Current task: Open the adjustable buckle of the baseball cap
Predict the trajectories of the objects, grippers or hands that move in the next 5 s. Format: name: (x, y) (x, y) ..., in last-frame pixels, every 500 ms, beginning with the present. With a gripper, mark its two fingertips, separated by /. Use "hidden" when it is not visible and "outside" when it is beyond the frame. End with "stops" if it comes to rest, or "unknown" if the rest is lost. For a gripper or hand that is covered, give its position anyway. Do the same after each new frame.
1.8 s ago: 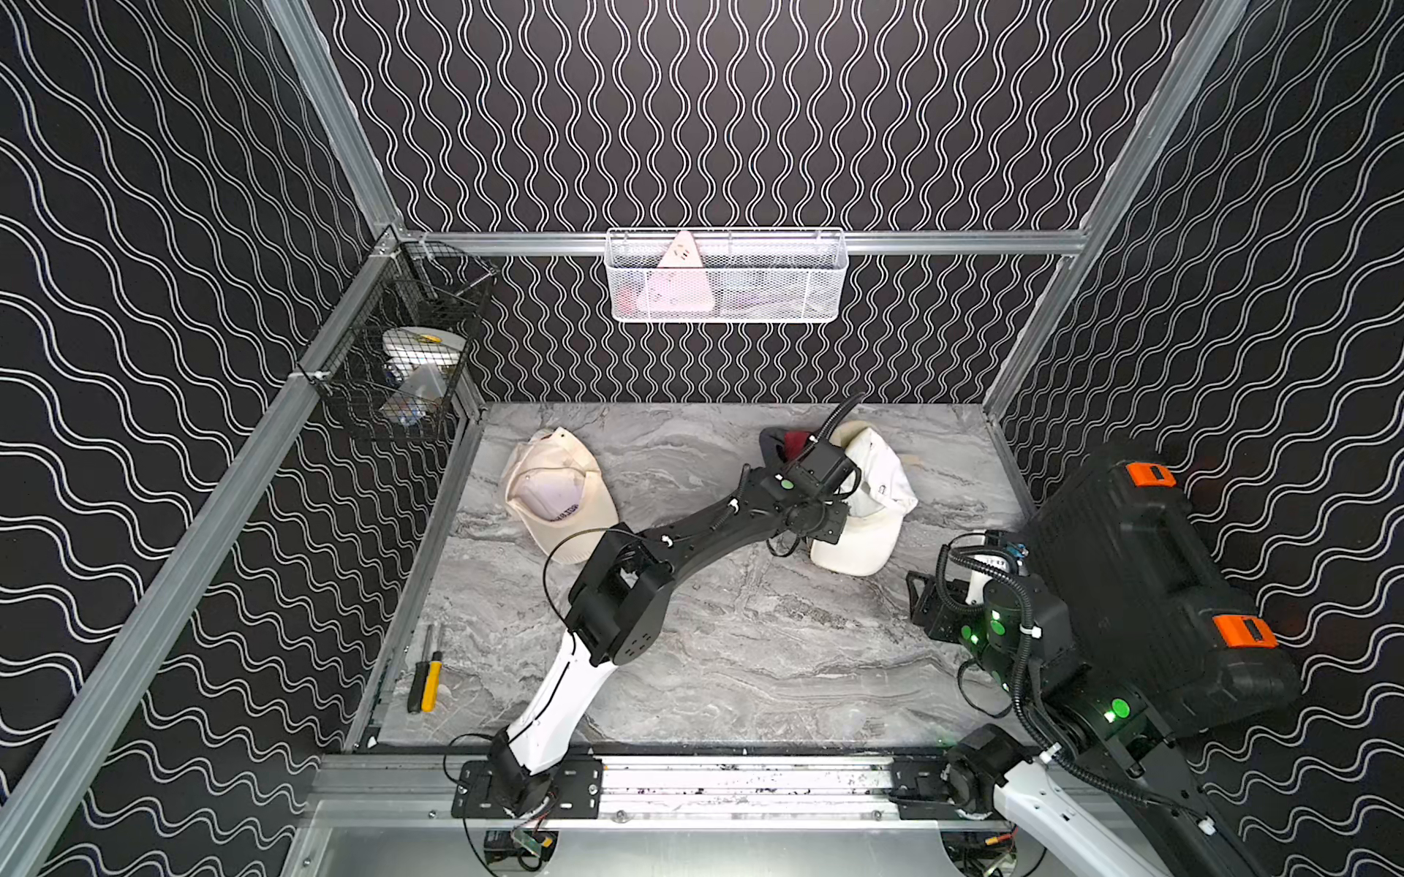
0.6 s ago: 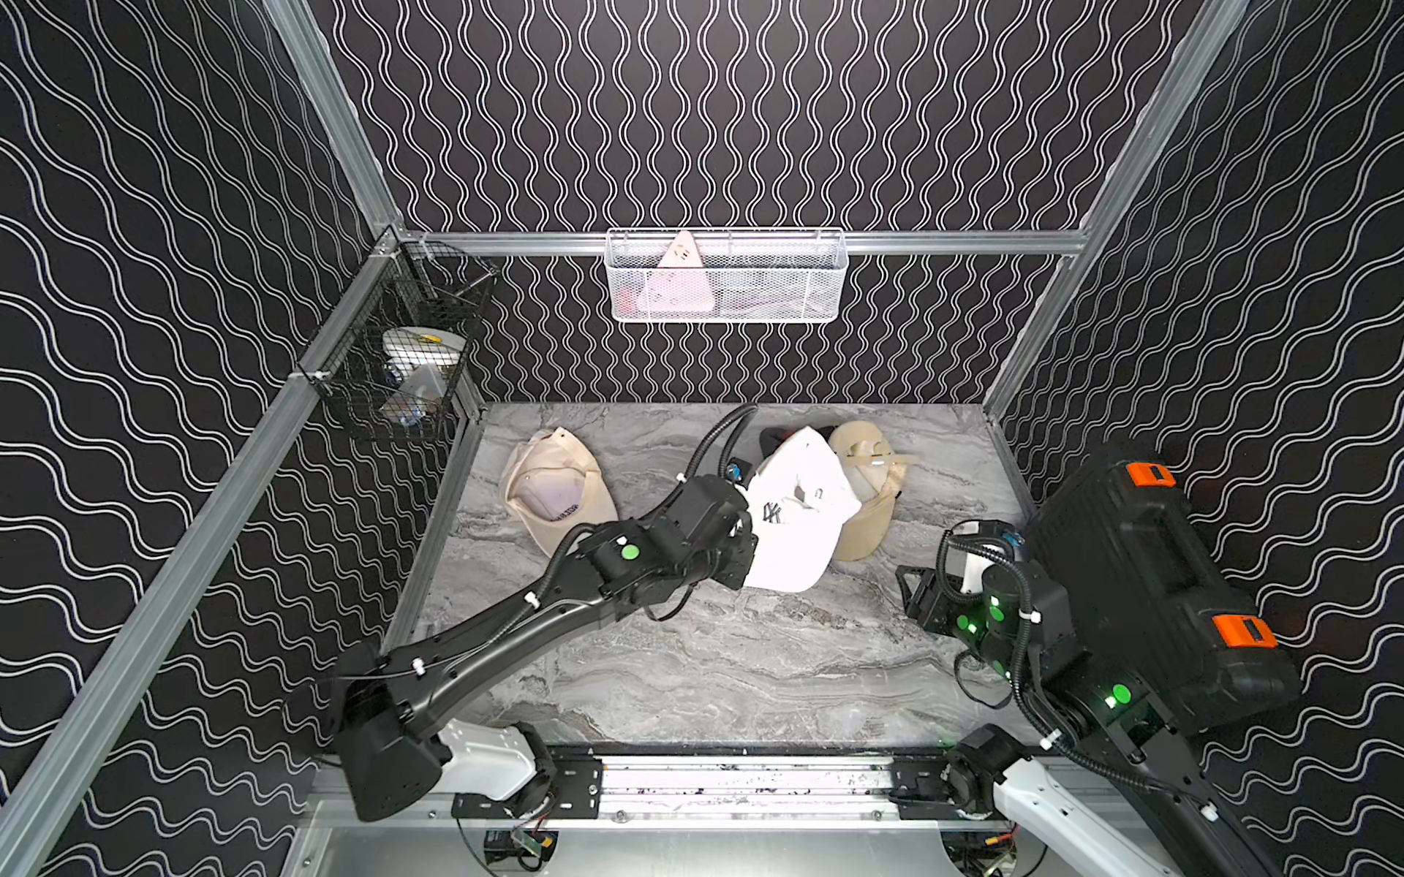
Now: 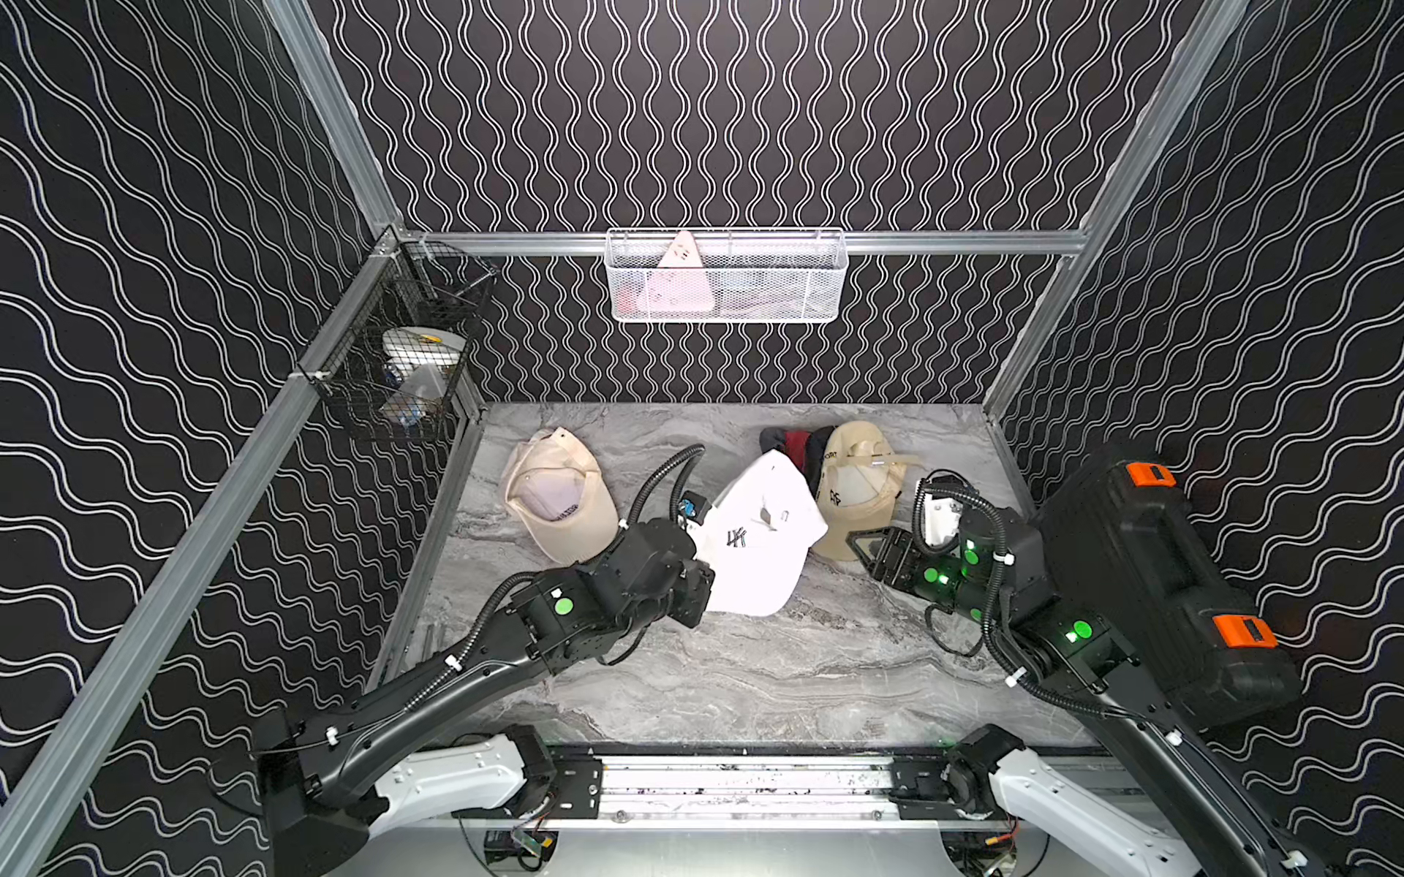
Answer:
white baseball cap: (757, 535) (742, 542) (731, 547) (733, 553) (741, 557) (749, 559) (754, 557) (767, 566) (783, 577) (807, 563) (799, 569)
robot's left gripper: (704, 566)/(707, 568) (687, 580)/(691, 582) (674, 586)/(677, 588) (677, 591)/(680, 593) (687, 594)/(691, 596) (693, 595)/(696, 597) (701, 592)/(704, 594) (694, 592)/(713, 604) (690, 586)/(724, 611) (760, 575)/(798, 606) (774, 558)/(814, 585)
robot's right gripper: (849, 537)/(871, 546) (847, 550)/(868, 562) (836, 546)/(856, 559) (816, 527)/(833, 543) (800, 517)/(813, 534) (793, 524)/(803, 539) (797, 538)/(802, 546) (807, 537)/(808, 538) (819, 535)/(819, 536) (814, 535)/(814, 535) (803, 540)/(804, 541)

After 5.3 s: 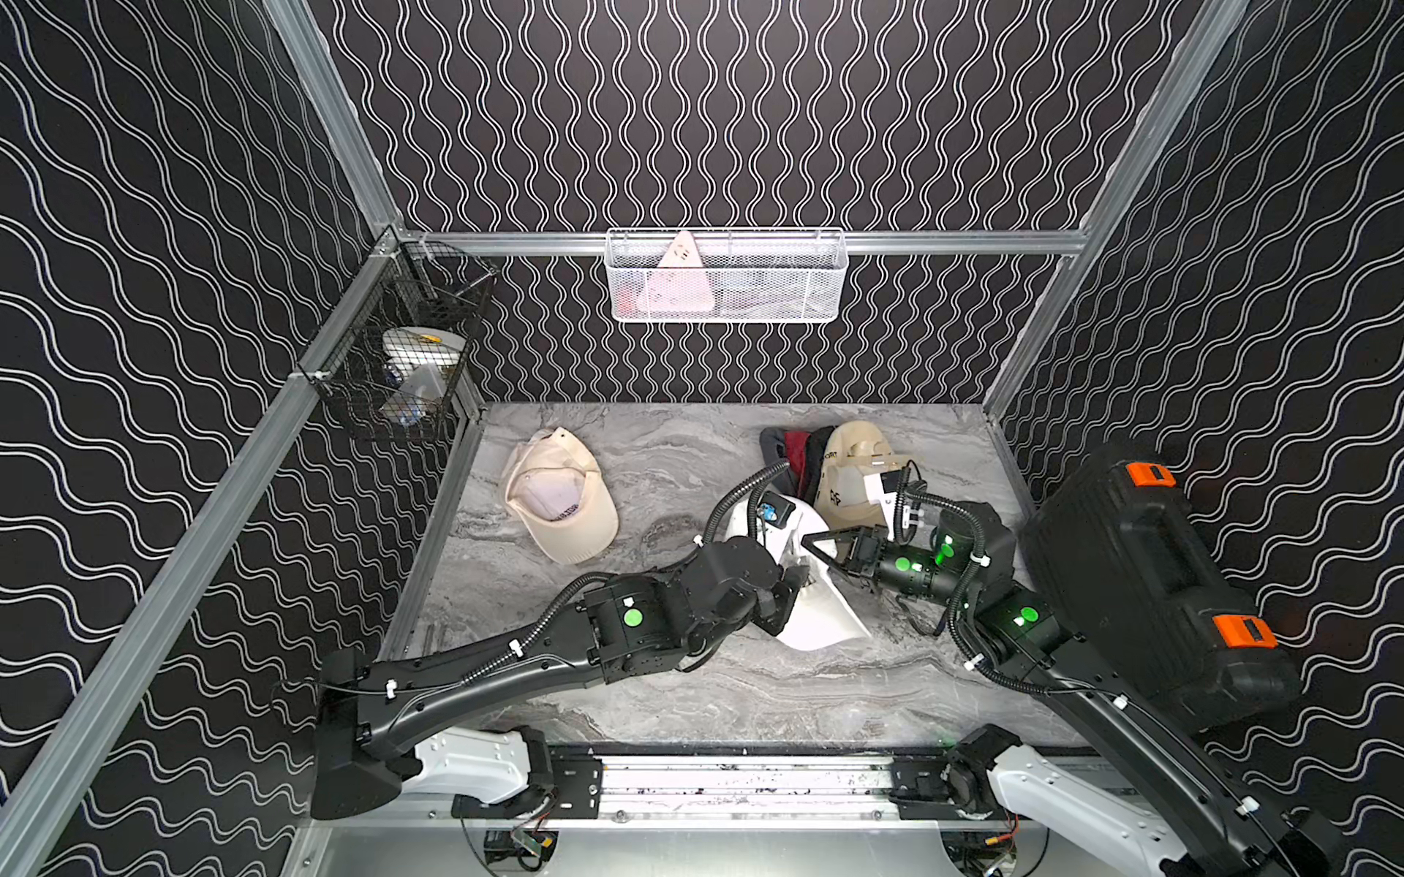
white baseball cap: (794, 572) (792, 574) (796, 568) (793, 564) (794, 545) (796, 522) (791, 507) (790, 505) (789, 506) (785, 510) (784, 525)
robot's left gripper: (777, 553)/(808, 571) (790, 550)/(792, 551) (773, 548)/(776, 549) (744, 546)/(746, 548) (723, 549)/(728, 551) (717, 557)/(755, 589) (787, 564)/(825, 605) (776, 500)/(812, 533) (776, 498)/(811, 531) (766, 477)/(802, 507) (760, 463)/(795, 490)
robot's right gripper: (803, 541)/(803, 542) (806, 540)/(806, 540) (809, 537)/(809, 537) (814, 532)/(815, 533) (819, 533)/(820, 534) (818, 491)/(819, 492) (816, 471)/(817, 472) (823, 474)/(823, 475) (819, 477)/(819, 478) (815, 484)/(815, 485) (805, 495)/(805, 496)

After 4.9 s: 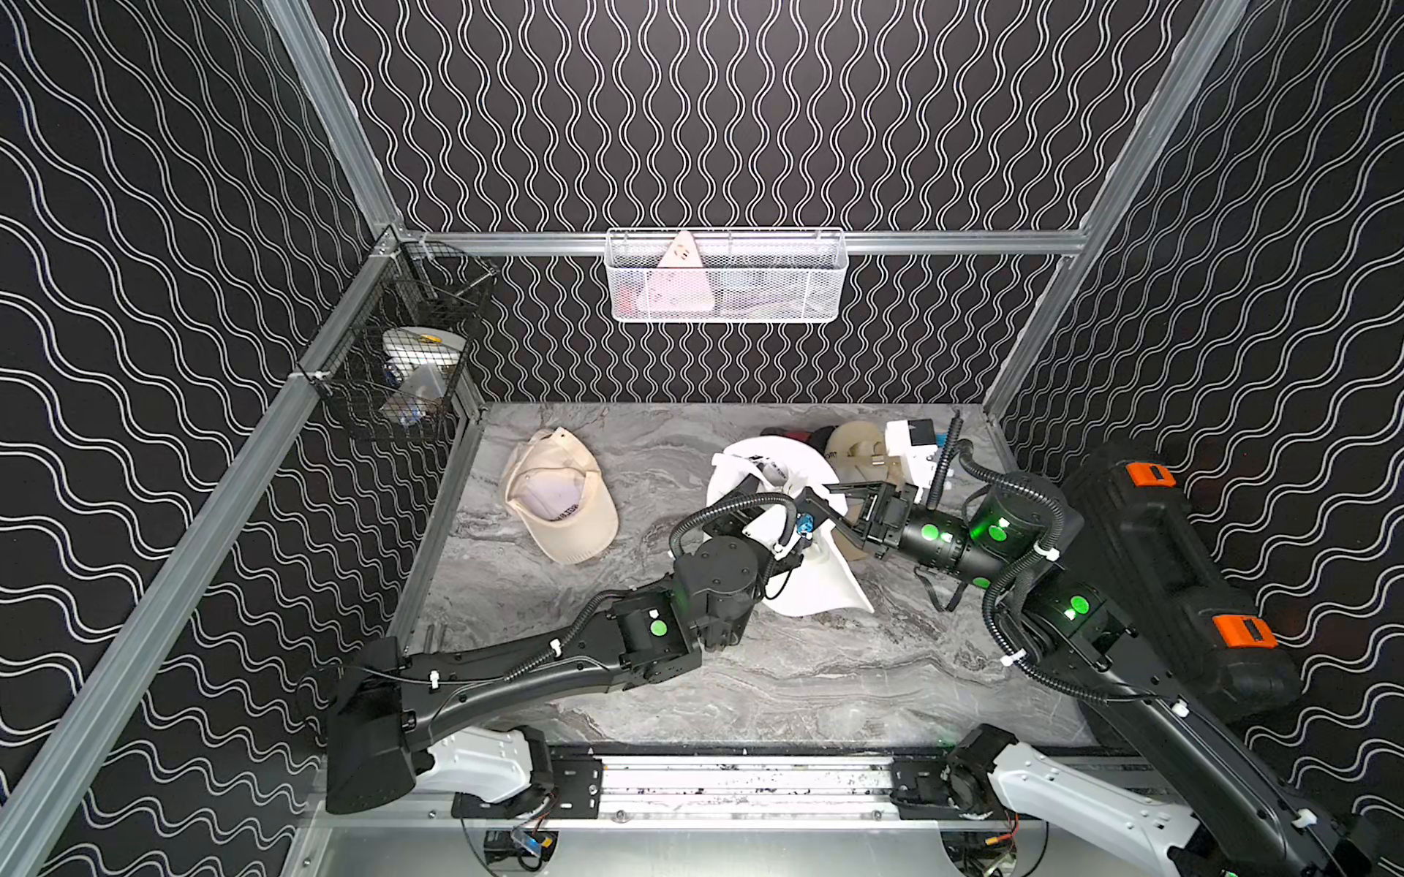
white baseball cap: (785, 524) (780, 529) (789, 550) (793, 570) (797, 582) (802, 583) (808, 568) (809, 548) stops
robot's left gripper: (760, 466)/(797, 494) (763, 468)/(780, 481) (759, 499)/(773, 516) (750, 528)/(763, 547) (748, 542)/(761, 561) (743, 552)/(755, 570) (710, 556)/(727, 579) (704, 556)/(733, 597) (751, 545)/(782, 588) (765, 513)/(794, 547) (774, 515)/(784, 527)
robot's right gripper: (807, 493)/(807, 494) (811, 497)/(811, 497) (813, 509)/(813, 510) (810, 526)/(810, 526) (819, 533)/(820, 533) (814, 535)/(815, 535) (834, 506)/(835, 507) stops

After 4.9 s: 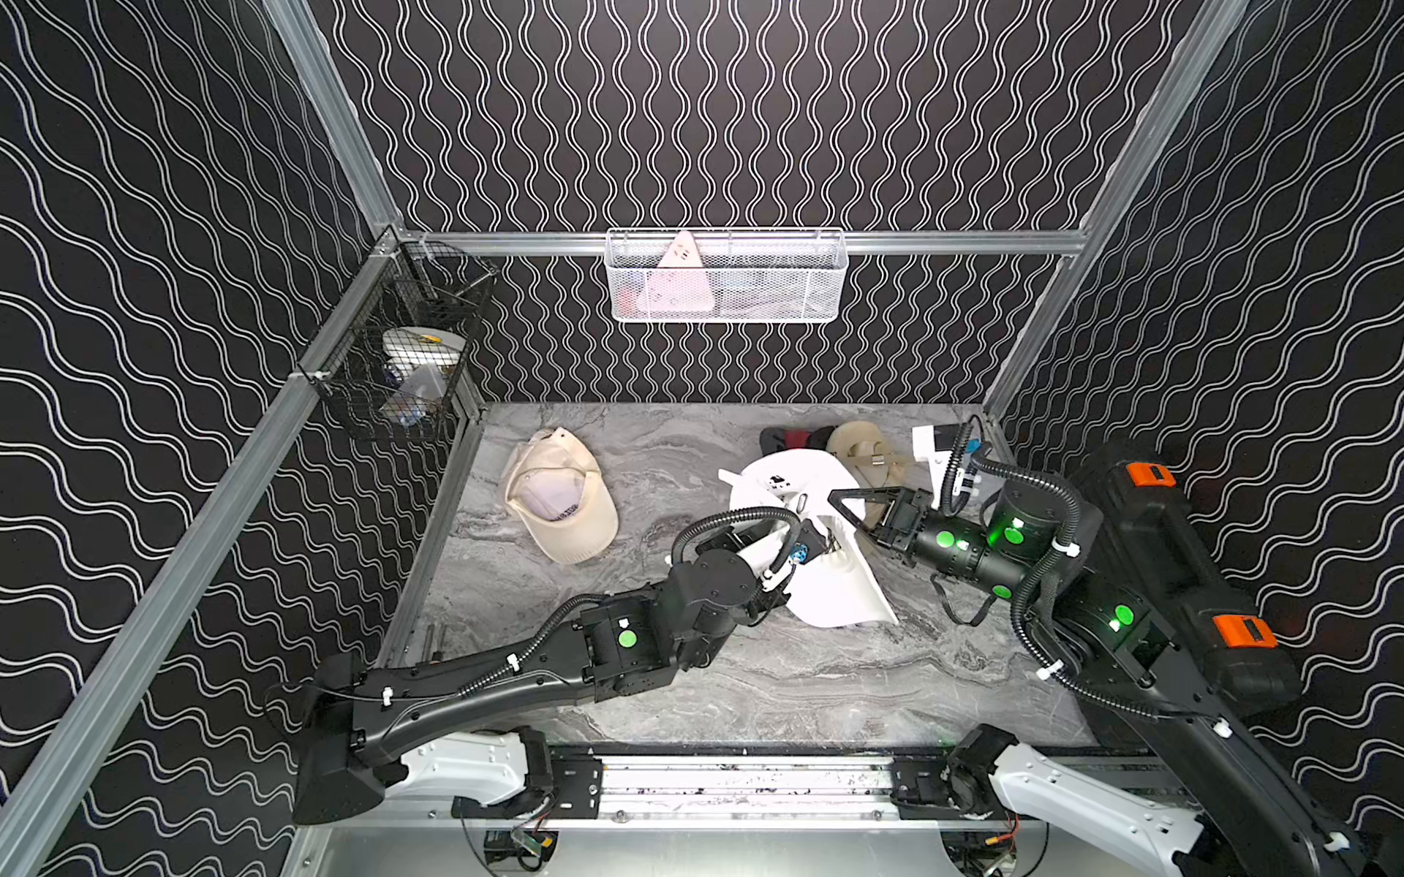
white baseball cap: (807, 537) (810, 550) (803, 577) (749, 615) (747, 631) (739, 621) (727, 623) (744, 607) (749, 604) stops
robot's left gripper: (774, 515)/(785, 528) (765, 513)/(766, 514) (762, 535)/(764, 539) (759, 561)/(760, 564) (745, 581)/(746, 584) (755, 571)/(757, 574) (736, 574)/(737, 578) (748, 561)/(749, 564) (763, 550)/(765, 553) stops
robot's right gripper: (831, 496)/(832, 497) (833, 508)/(834, 508) (825, 531)/(838, 533) (838, 545)/(861, 546) (860, 545)/(883, 541) (818, 615)/(829, 603) (785, 627)/(799, 611) (812, 616)/(828, 595) (799, 636)/(812, 609) (779, 613)/(795, 586) (780, 595)/(800, 568)

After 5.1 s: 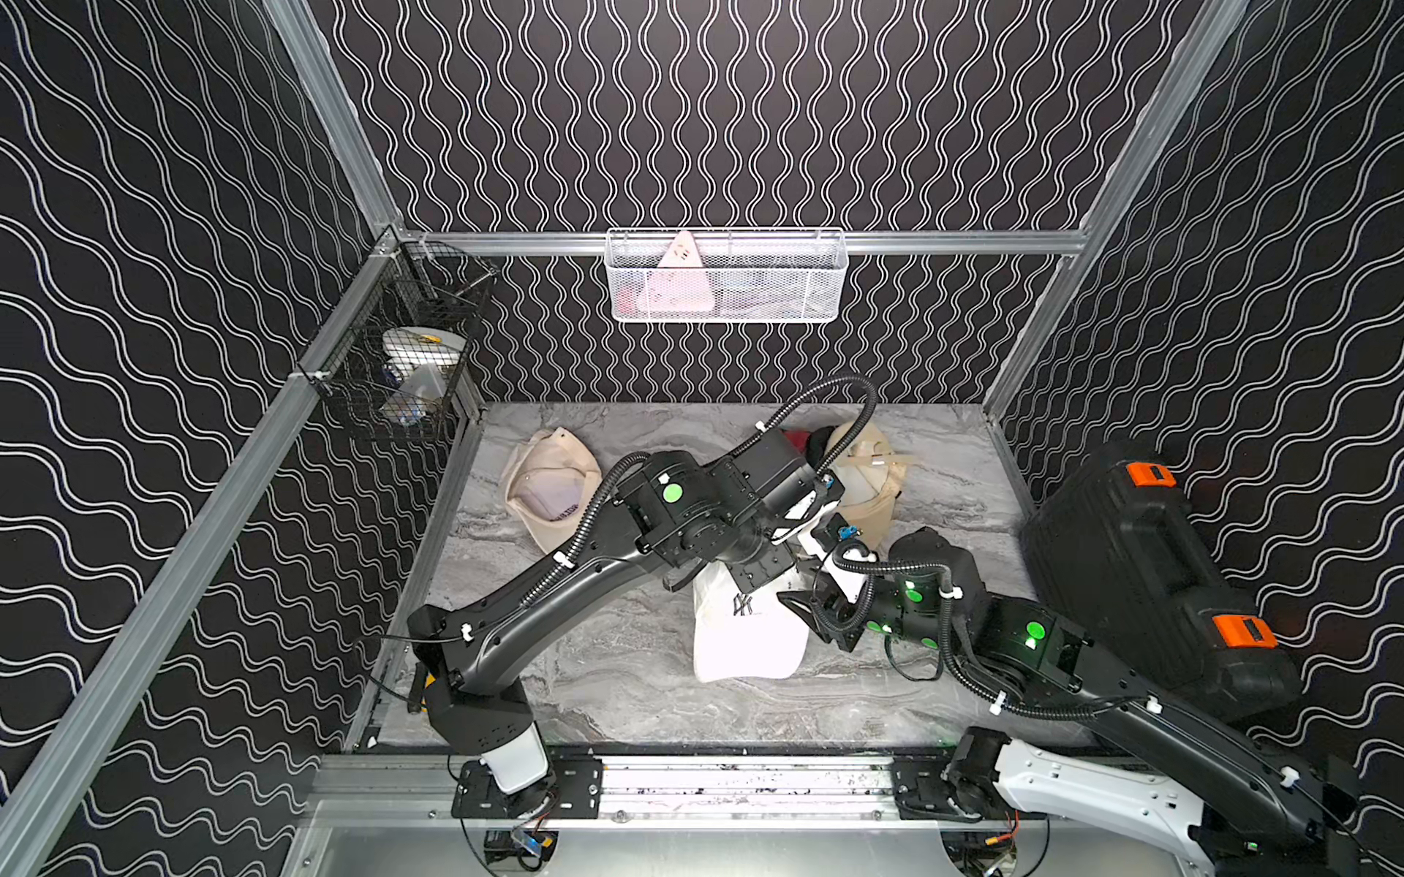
white baseball cap: (752, 599) (772, 612) (776, 604) (786, 627) (805, 626) (805, 621) (797, 625) (784, 636) stops
robot's left gripper: (768, 548)/(769, 551) (782, 559)/(784, 562) (792, 565)/(793, 568) (811, 581)/(812, 584) (812, 595)/(814, 598) (815, 590)/(816, 592) (801, 588)/(802, 590) stops
robot's right gripper: (780, 594)/(800, 567) (795, 568)/(820, 543) (805, 561)/(814, 553) (819, 558)/(823, 555) (830, 547)/(832, 546) (841, 542)/(842, 542) (827, 554)/(830, 552) (809, 575)/(819, 565) (800, 581)/(814, 565) (807, 585)/(818, 571) (819, 579)/(822, 576)

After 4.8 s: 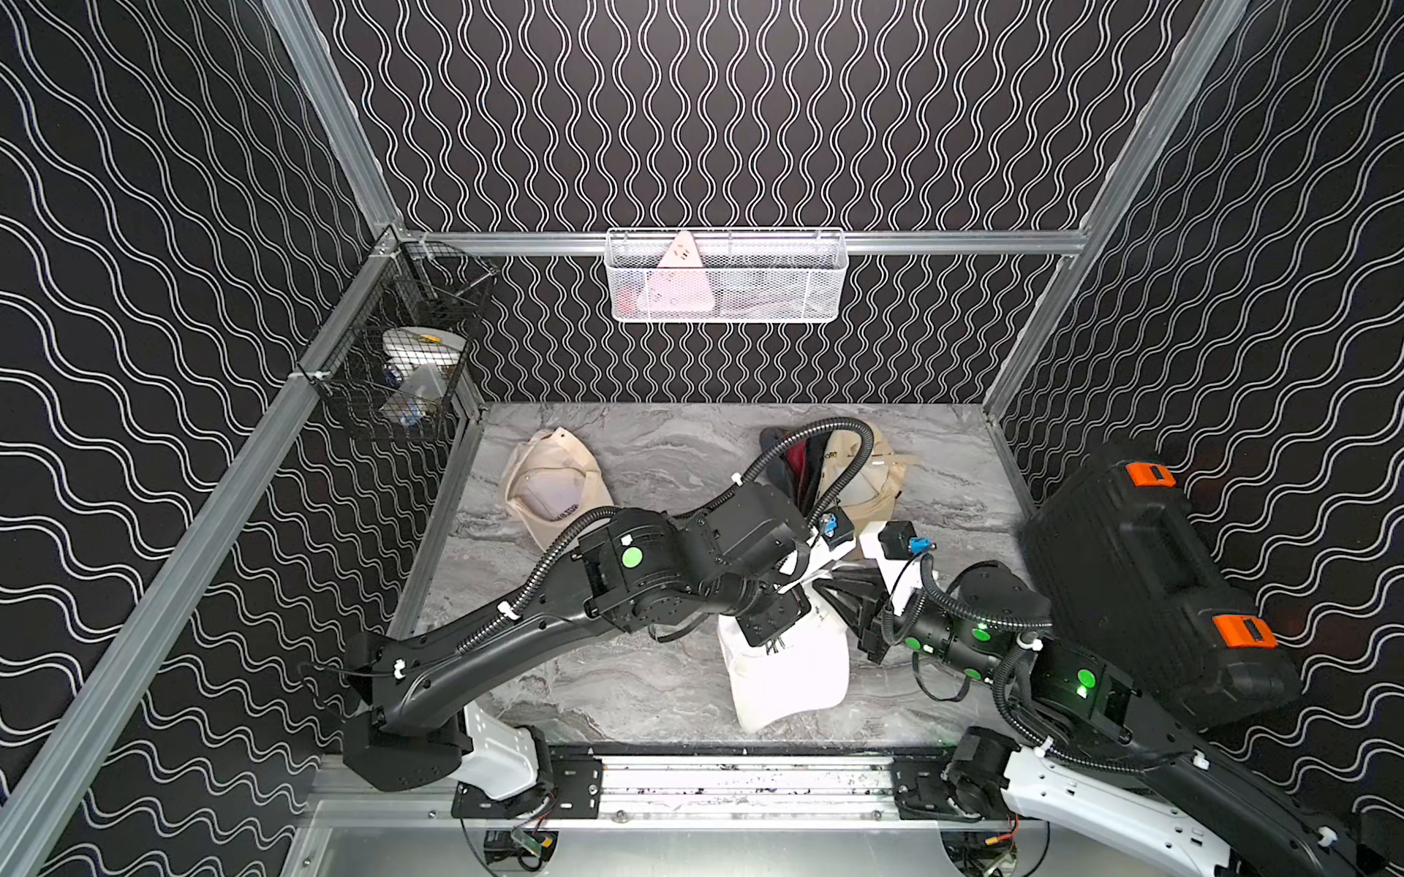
white baseball cap: (785, 645) (790, 634) (801, 626) (808, 618) (787, 621) (726, 577) (658, 530) (607, 504) (557, 496) (541, 498) (535, 500)
robot's left gripper: (798, 591)/(800, 594) (801, 596)/(803, 599) (791, 600)/(793, 603) (779, 595)/(781, 598) (771, 572)/(773, 575) (743, 512)/(745, 514) (651, 444)/(653, 444) (587, 417)/(589, 417) (525, 396)/(543, 393) (557, 402)/(621, 406) (682, 445)/(732, 467)
robot's right gripper: (815, 581)/(819, 576) (826, 577)/(829, 574) (850, 557)/(853, 555) (872, 551)/(876, 549) (854, 560)/(859, 558) (830, 577)/(849, 568) (850, 582)/(871, 573) (858, 587)/(878, 579) (856, 586)/(877, 578) (860, 588)/(880, 581) (898, 573)/(921, 568)

